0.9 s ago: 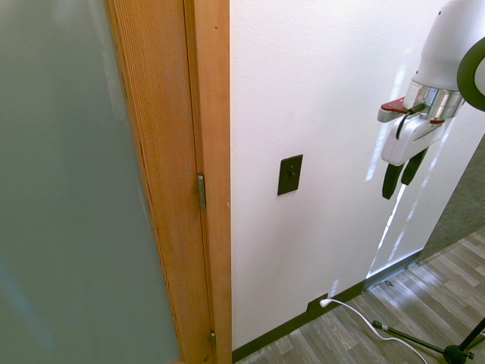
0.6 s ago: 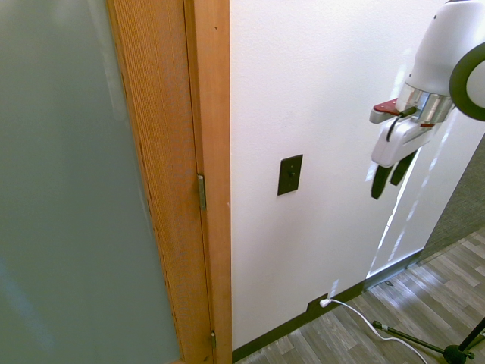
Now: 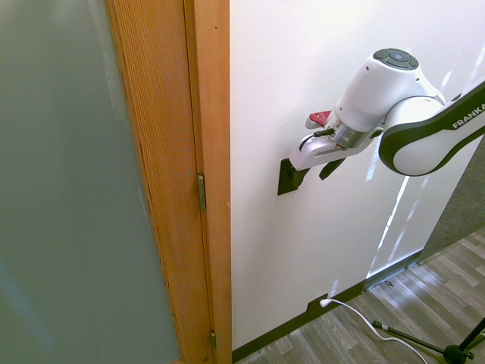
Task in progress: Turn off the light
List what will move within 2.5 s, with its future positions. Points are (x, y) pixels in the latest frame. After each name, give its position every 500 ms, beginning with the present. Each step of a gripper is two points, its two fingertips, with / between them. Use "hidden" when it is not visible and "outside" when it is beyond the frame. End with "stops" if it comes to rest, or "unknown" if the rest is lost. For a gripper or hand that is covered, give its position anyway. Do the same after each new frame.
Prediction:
robot gripper: (296, 187)/(321, 179) (284, 182)/(308, 175) (288, 177)/(299, 174) (291, 177)/(295, 176) (291, 182)/(295, 181) (291, 184)/(295, 183)

